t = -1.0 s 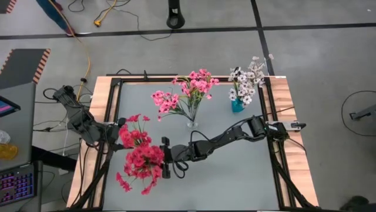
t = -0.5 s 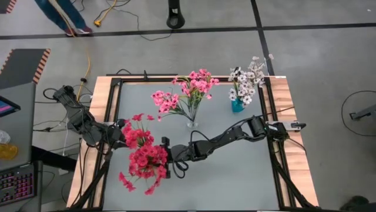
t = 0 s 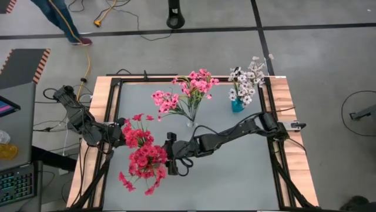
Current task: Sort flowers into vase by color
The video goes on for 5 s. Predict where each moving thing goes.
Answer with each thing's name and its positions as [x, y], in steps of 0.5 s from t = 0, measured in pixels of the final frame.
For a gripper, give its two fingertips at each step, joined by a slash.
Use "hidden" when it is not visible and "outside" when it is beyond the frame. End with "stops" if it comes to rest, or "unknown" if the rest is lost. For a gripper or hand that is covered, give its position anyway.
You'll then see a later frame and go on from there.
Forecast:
robot's left gripper: [134, 144]/[134, 144] [131, 134]/[131, 134] [137, 130]/[137, 130] [142, 131]/[142, 131] [146, 126]/[146, 126] [147, 123]/[147, 123] [147, 125]/[147, 125] [148, 125]/[148, 125] [148, 125]/[148, 125] [148, 126]/[148, 126] [148, 129]/[148, 129]
robot's right gripper: [156, 162]/[157, 151] [170, 155]/[170, 145] [192, 150]/[192, 145] [211, 139]/[211, 137] [222, 126]/[222, 124] [231, 124]/[231, 122] [235, 125]/[235, 123] [236, 128]/[236, 126] [235, 124]/[235, 121] stops

